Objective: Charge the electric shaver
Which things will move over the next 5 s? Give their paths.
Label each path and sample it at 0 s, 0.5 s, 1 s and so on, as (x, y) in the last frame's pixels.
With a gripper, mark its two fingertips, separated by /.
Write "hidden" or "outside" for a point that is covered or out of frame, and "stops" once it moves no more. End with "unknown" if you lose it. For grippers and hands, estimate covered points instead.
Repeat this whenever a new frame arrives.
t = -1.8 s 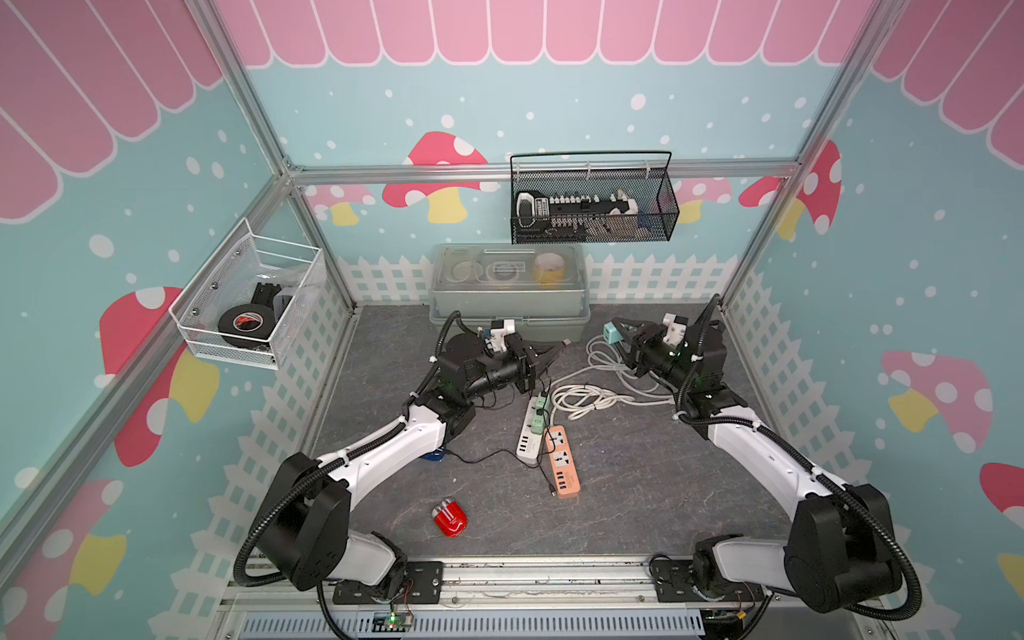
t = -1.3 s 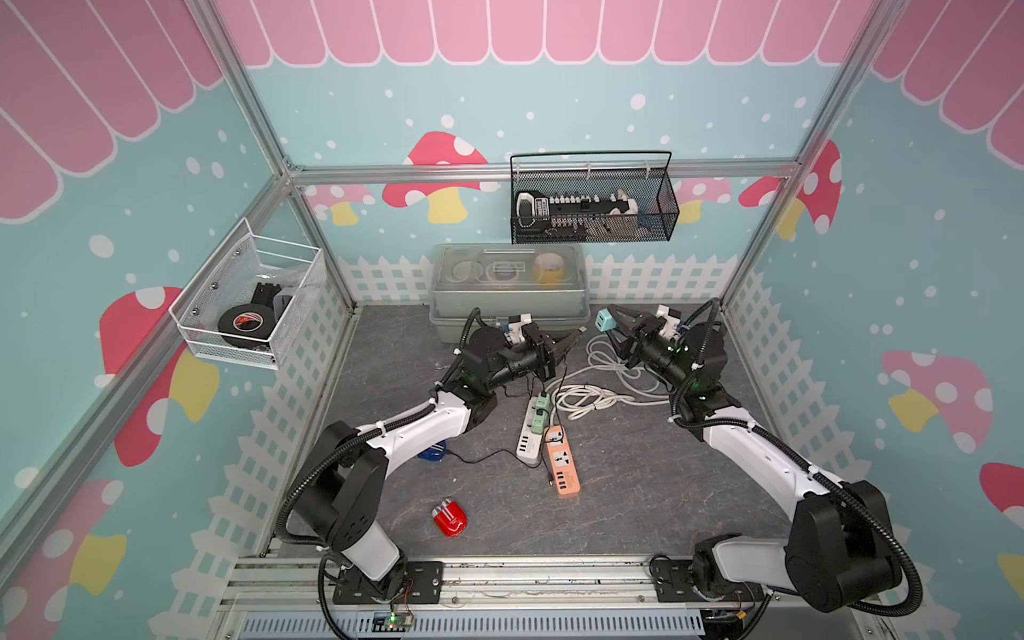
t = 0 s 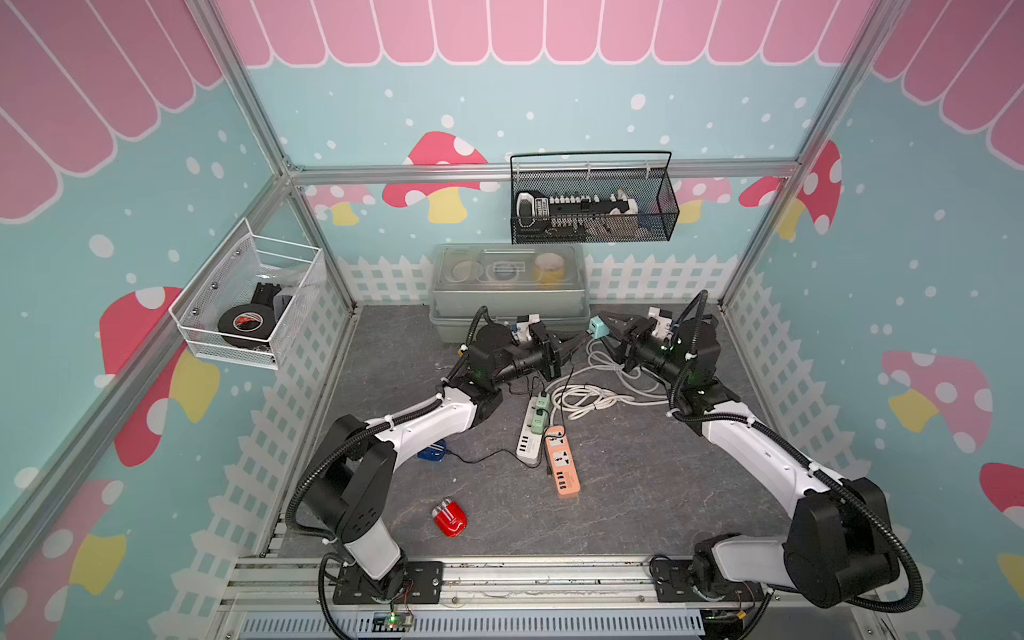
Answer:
teal USB charger: (597, 328) (597, 333) (597, 328) (597, 328) (598, 326) (597, 326) (597, 331) (598, 355) (605, 386) (608, 415) (608, 425)
black charging cable: (550, 402) (550, 403) (550, 402) (550, 402) (550, 401) (550, 400) (550, 402) (548, 410) (544, 423) (536, 440) (537, 450)
robot's left gripper: (586, 336)/(586, 336) (585, 338)/(585, 337) (586, 339)/(586, 338) (585, 339)/(585, 339) (586, 337)/(586, 337) (584, 338)/(584, 337) (586, 336)/(586, 336) (576, 353)/(577, 353) (569, 380)/(570, 380) (570, 423)/(570, 423) (589, 446)/(589, 446)
robot's right gripper: (600, 315)/(597, 329) (601, 319)/(598, 333) (599, 316)/(597, 330) (600, 315)/(597, 329) (600, 315)/(597, 329) (596, 315)/(595, 329) (598, 314)/(596, 328) (599, 345)/(600, 361) (600, 370)/(603, 386) (603, 414)/(610, 432) (600, 427)/(610, 442)

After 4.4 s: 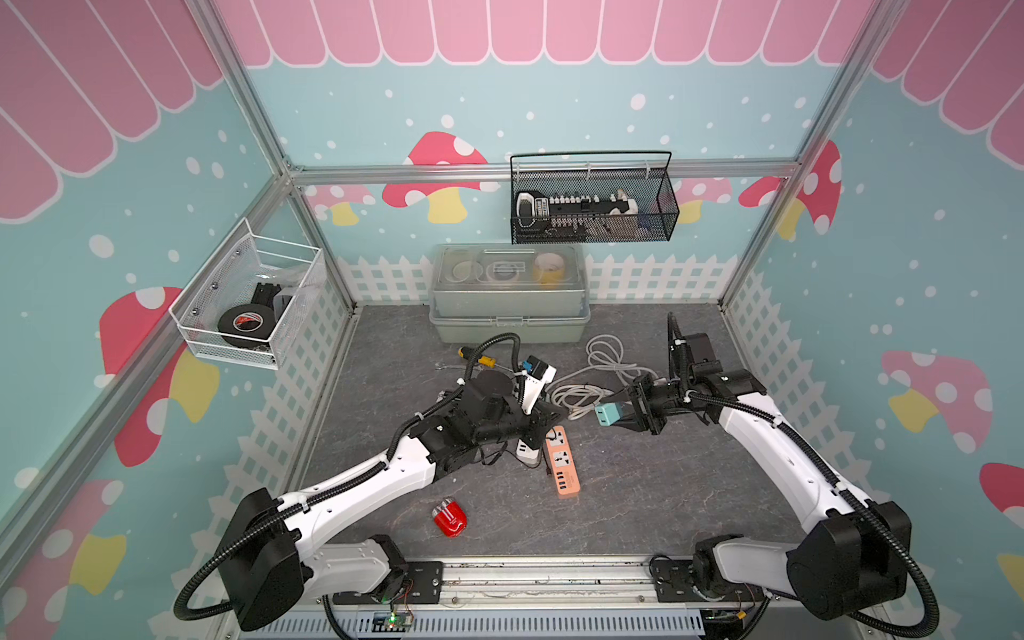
teal USB charger: (608, 413) (608, 423) (608, 433) (608, 440) (606, 440) (604, 440) (599, 433) (590, 414) (580, 396) stops
black charging cable: (536, 438) (537, 448) (538, 457) (539, 464) (539, 464) (539, 464) (537, 460) (530, 451) (524, 442) stops
robot's left gripper: (565, 413)/(565, 413) (589, 443)/(590, 443) (588, 444)/(588, 444) (592, 443)/(592, 443) (591, 443)/(592, 443) (589, 440)/(589, 441) (592, 439)/(592, 440) (563, 418)/(588, 442) (545, 415)/(570, 412) (559, 394)/(582, 390) (574, 392)/(584, 391)
robot's right gripper: (602, 402)/(608, 419) (600, 430)/(610, 446) (601, 433)/(612, 448) (600, 434)/(611, 449) (598, 432)/(608, 448) (594, 432)/(604, 448) (595, 430)/(605, 446) (581, 412)/(588, 429) (573, 382)/(575, 400) stops

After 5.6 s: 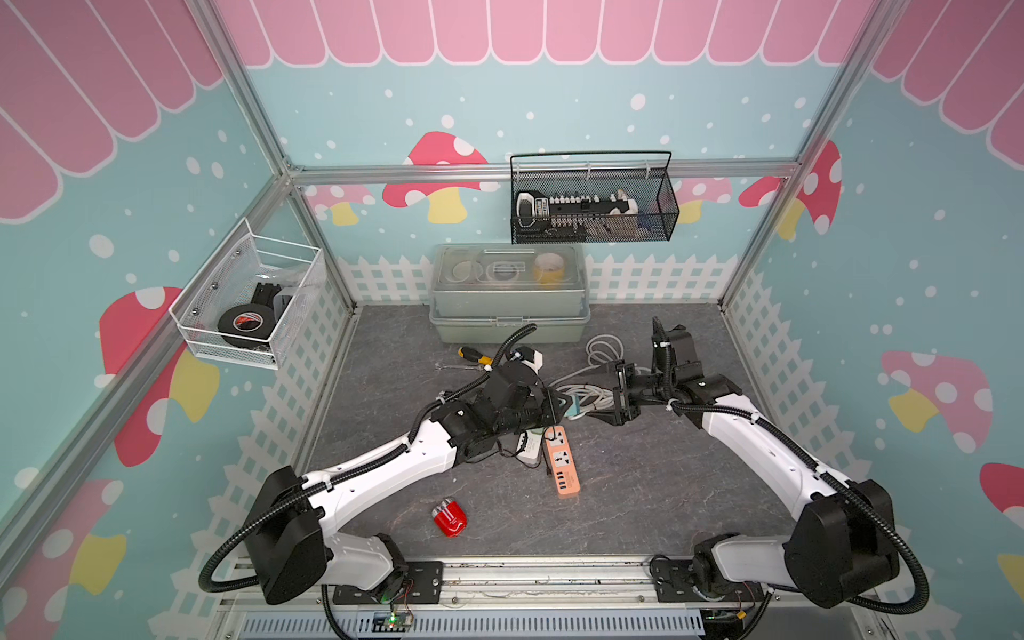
teal USB charger: (573, 408) (556, 430) (545, 450) (566, 458) stops
black charging cable: (520, 443) (506, 457) (497, 472) (512, 485) stops
robot's left gripper: (562, 402)/(569, 401) (499, 412)/(506, 408) (546, 443)/(554, 440) (564, 452)/(572, 449) (562, 450)/(570, 448) (559, 448)/(567, 446) (560, 451)/(568, 449) (561, 453)/(569, 451) (561, 452)/(570, 450) (561, 449)/(582, 446) (548, 427)/(571, 421)
robot's right gripper: (581, 376)/(586, 411) (607, 386)/(628, 415) (613, 400)/(636, 424) (613, 418)/(634, 434) (622, 428)/(644, 444) (622, 430)/(644, 446) (626, 435)/(648, 451) (631, 441)/(652, 457) (635, 444)/(658, 462) (635, 440)/(660, 459) (633, 416)/(660, 426)

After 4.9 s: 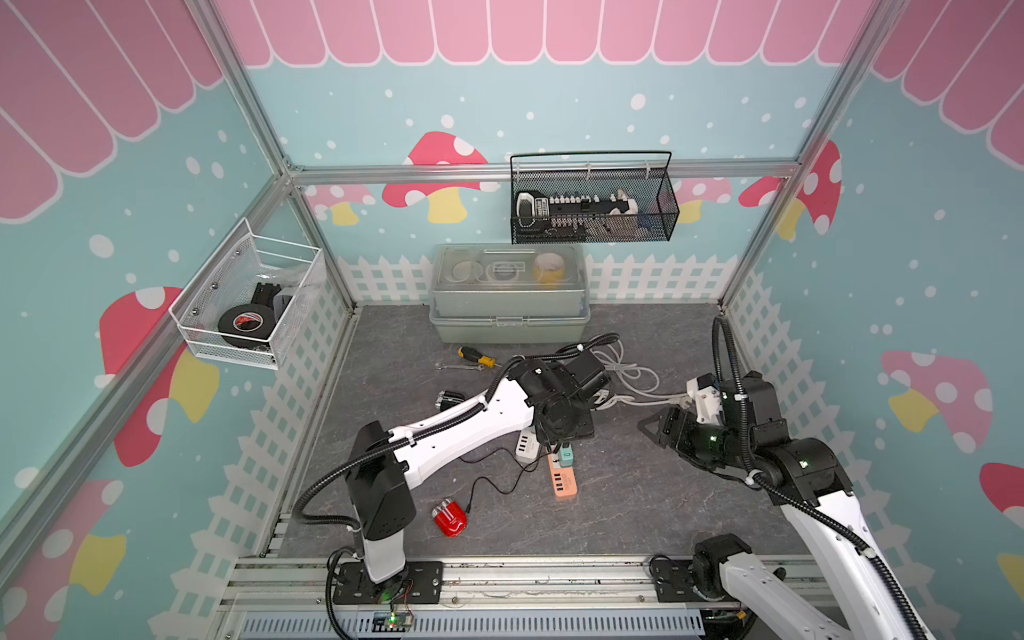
black charging cable: (509, 488) (509, 488) (509, 487) (509, 486) (509, 470) (541, 429) (547, 414) stops
robot's left gripper: (561, 435)/(584, 430) (451, 431)/(466, 416) (414, 478)/(422, 462) (414, 483)/(421, 468) (426, 470)/(433, 456) (465, 433)/(470, 412) (501, 420)/(499, 396) (499, 405)/(495, 383) (506, 396)/(503, 381) (508, 388)/(506, 380) (507, 382)/(507, 381)
robot's right gripper: (639, 425)/(666, 440) (543, 437)/(564, 423) (496, 488)/(510, 470) (487, 489)/(498, 477) (488, 470)/(489, 469) (536, 384)/(537, 384) (542, 374)/(543, 375) stops

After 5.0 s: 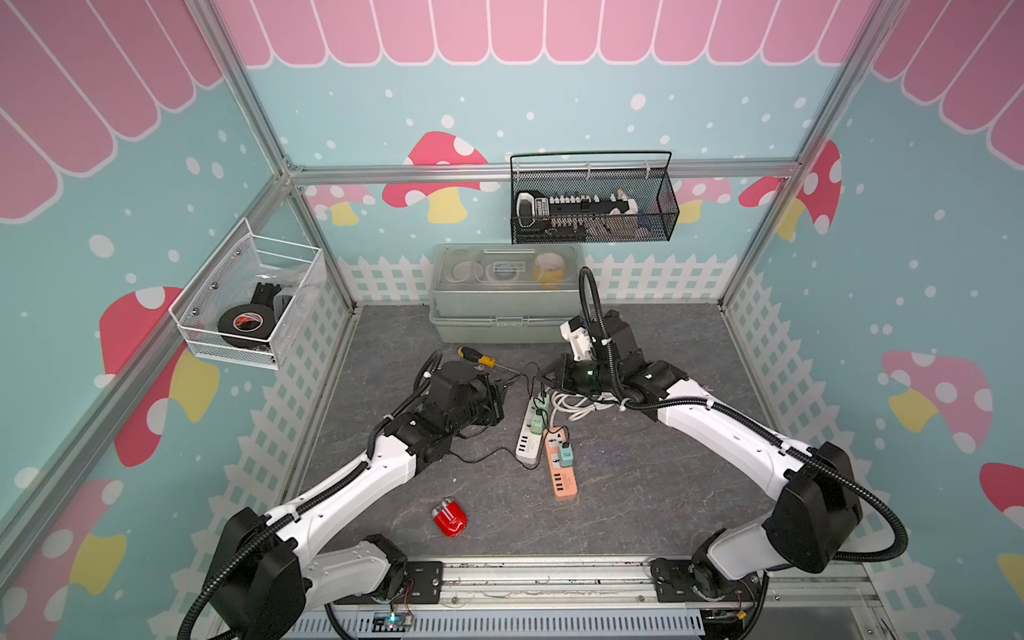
black charging cable: (546, 413) (558, 392) (555, 390) (552, 400) (550, 398) (550, 398) (550, 398) (549, 410) stops
robot's left gripper: (507, 382)/(507, 381) (501, 353)/(501, 352) (520, 336)/(520, 335) (524, 340)/(524, 340) (526, 341)/(526, 340) (526, 341)/(526, 340) (522, 352)/(525, 332) (465, 433)/(479, 406) (421, 541)/(456, 505) (432, 535)/(459, 507) (434, 533)/(457, 509)
robot's right gripper: (537, 376)/(538, 376) (546, 347)/(559, 360) (536, 339)/(540, 356) (528, 344)/(530, 359) (525, 343)/(525, 349) (523, 345)/(523, 349) (522, 346)/(522, 347) (531, 370)/(531, 371) (528, 380)/(528, 381) stops

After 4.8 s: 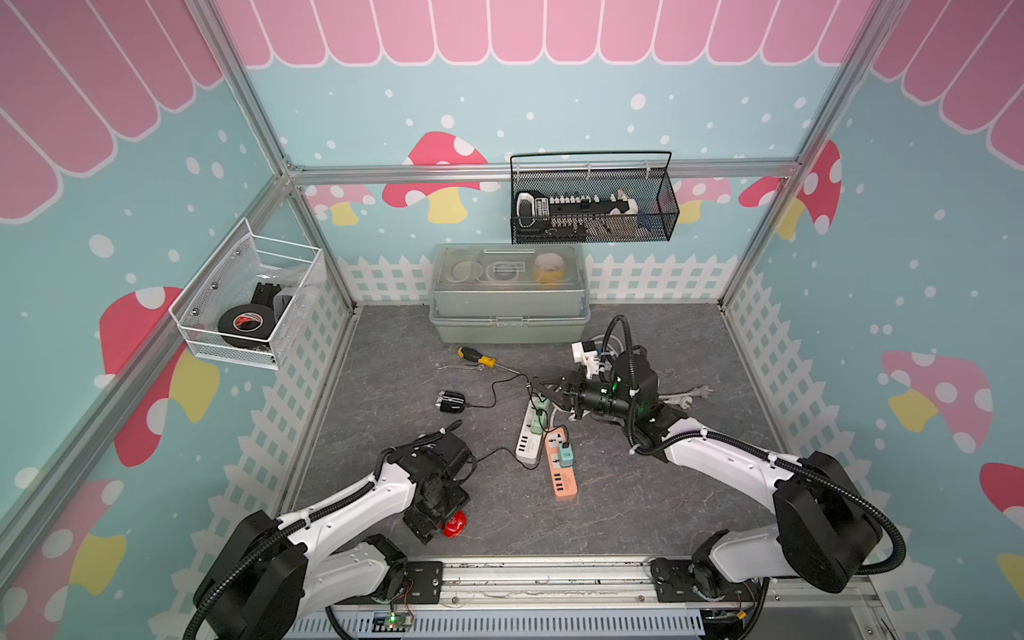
red electric shaver: (450, 518) (457, 501) (467, 459) (474, 400) (478, 386) stops
robot's left gripper: (433, 534)/(458, 508) (441, 525)/(452, 512) (466, 456)/(473, 434) (474, 406)/(472, 384) (481, 396)/(477, 374) stops
robot's right gripper: (533, 382)/(533, 383) (533, 383)/(533, 384) (531, 379)/(531, 380) (519, 383)/(519, 383) (506, 385)/(507, 385) (498, 381)/(499, 382) (497, 383)/(498, 383) (497, 382)/(498, 382) (497, 382)/(498, 382) (492, 384)/(493, 384) (487, 381)/(488, 381)

